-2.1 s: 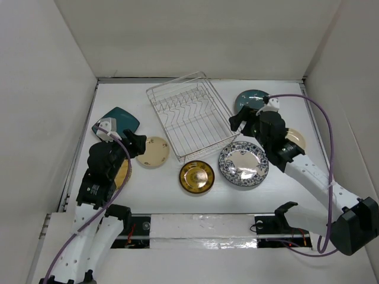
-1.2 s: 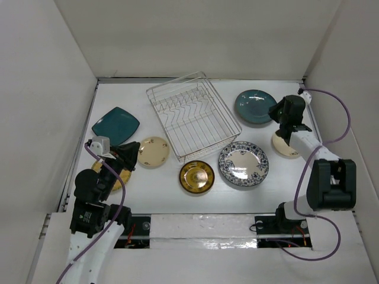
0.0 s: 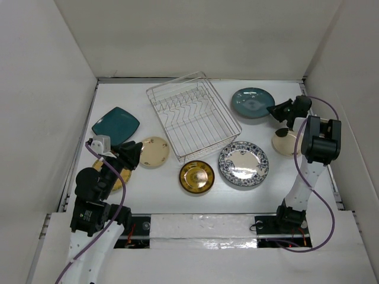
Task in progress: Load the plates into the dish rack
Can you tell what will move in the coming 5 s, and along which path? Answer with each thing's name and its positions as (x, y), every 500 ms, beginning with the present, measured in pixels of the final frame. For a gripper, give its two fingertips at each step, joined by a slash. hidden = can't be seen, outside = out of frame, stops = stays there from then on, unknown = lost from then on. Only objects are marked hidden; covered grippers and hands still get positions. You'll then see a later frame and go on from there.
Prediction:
round teal plate: (253, 103) (260, 89) (219, 71) (215, 80) (209, 87) (207, 91) stops
cream plate with dark patch: (289, 143) (289, 143) (289, 143) (289, 143) hidden (289, 143) (289, 143) (289, 142) (287, 138) (284, 127) (258, 86)
robot's right gripper: (269, 109)/(269, 109) (275, 94)/(275, 94) (238, 65)/(238, 65) (230, 68)/(230, 68) (216, 79)/(216, 79) (210, 77)/(224, 72) (283, 101)/(293, 110) (304, 146)/(308, 161) (295, 144)/(296, 152) (296, 145)/(296, 145) (275, 90)/(275, 90)

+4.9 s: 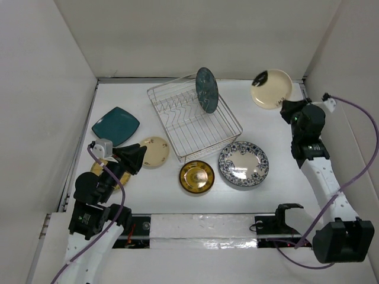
cream plate with dark patch: (272, 89) (204, 70) (202, 84) (201, 96) (201, 98) (201, 98) (201, 98) (201, 98) (201, 98) hidden hidden
amber plate with brown rim: (197, 177) (197, 177) (197, 177) (197, 177) (197, 177) (197, 177) (197, 177) (189, 180) (192, 186) hidden (198, 91)
robot's right gripper: (285, 101)/(285, 101) (221, 70)/(221, 70) (214, 81)/(214, 81) (209, 91)/(209, 91) (205, 93)/(213, 91) (209, 162)/(217, 161) (208, 184)/(214, 185) (205, 183)/(205, 183) (204, 149)/(204, 149) (216, 84)/(216, 84) (211, 85)/(211, 85)

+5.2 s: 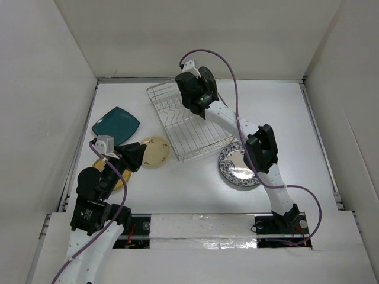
amber plate with brown rim: (198, 91) (201, 82) hidden hidden hidden hidden (194, 99) stops
robot's left gripper: (139, 142)/(145, 144) (139, 142)/(145, 143) (140, 142)/(145, 143) (140, 142)/(146, 143) (140, 141)/(146, 142) (140, 141)/(146, 142) (138, 140)/(148, 141) (142, 146)/(143, 145) (136, 157)/(147, 150) (139, 164)/(146, 158) (143, 161)/(146, 158)
robot's right gripper: (208, 85)/(208, 85) (209, 78)/(209, 78) (203, 81)/(203, 81) (204, 87)/(204, 87) (207, 88)/(207, 88) (209, 90)/(209, 90) (197, 100)/(206, 99) (198, 120)/(198, 120) (203, 142)/(206, 141) (198, 146)/(202, 145) (198, 147)/(201, 146)

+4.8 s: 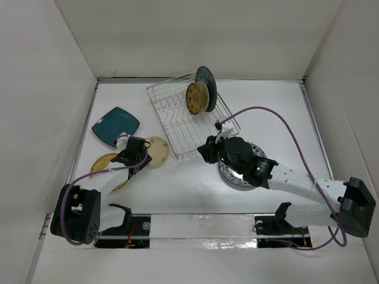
cream plate with small motifs: (153, 151) (156, 150) (154, 151) (150, 145) (150, 136) (153, 133) (158, 129) (179, 80) hidden hidden (188, 101)
robot's left gripper: (141, 163)/(147, 158) (145, 158)/(146, 157) (139, 158)/(141, 157) (135, 148)/(136, 148) (131, 138)/(132, 137) (140, 137)/(142, 137) (137, 138)/(148, 137) (127, 139)/(144, 139) stops
robot's right gripper: (198, 147)/(201, 146) (198, 147)/(201, 145) (198, 147)/(201, 145) (187, 153)/(199, 145) (176, 151)/(189, 142) (170, 134)/(182, 128) (171, 126)/(171, 126) (192, 80)/(192, 80) (203, 85)/(203, 85) (198, 96)/(198, 96) (193, 101)/(202, 99)

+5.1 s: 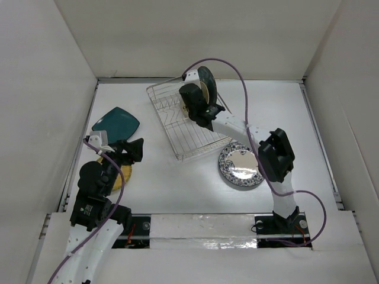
yellow woven plate: (111, 172) (111, 172) (111, 172) (109, 175) (109, 171) (132, 129) (183, 82) (188, 83) (185, 93) (184, 98) (185, 99)
robot's left gripper: (126, 139)/(142, 138) (111, 143)/(113, 142) (108, 143)/(115, 141) (111, 142)/(118, 141) (110, 143)/(118, 141) (106, 145)/(118, 142) (111, 142)/(123, 140) (113, 141)/(125, 139) (113, 141)/(125, 139) (113, 141)/(126, 139) (119, 142)/(120, 142)
robot's right gripper: (193, 99)/(195, 98) (134, 143)/(136, 141) (126, 163)/(136, 158) (123, 170)/(128, 168) (126, 173)/(126, 173) (149, 115)/(149, 115) (195, 82)/(195, 82) (198, 82)/(198, 82) (193, 93)/(193, 93) (185, 104)/(195, 102) (235, 112)/(235, 112)

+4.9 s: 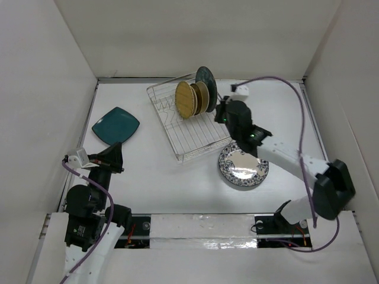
blue and white floral plate: (243, 164) (243, 164) (244, 164) (254, 162) (265, 158) (258, 148) (260, 139) (258, 137) (262, 136) (272, 121) (235, 89)
robot's right gripper: (217, 106)/(217, 106) (254, 153)/(262, 159) (263, 157)/(272, 164) (276, 157)/(283, 164) (282, 150)/(289, 159) (280, 151)/(282, 154) (279, 141)/(281, 148) (277, 142)/(279, 147) (277, 144)/(277, 144) (293, 137)/(293, 137) (254, 87)/(254, 87)

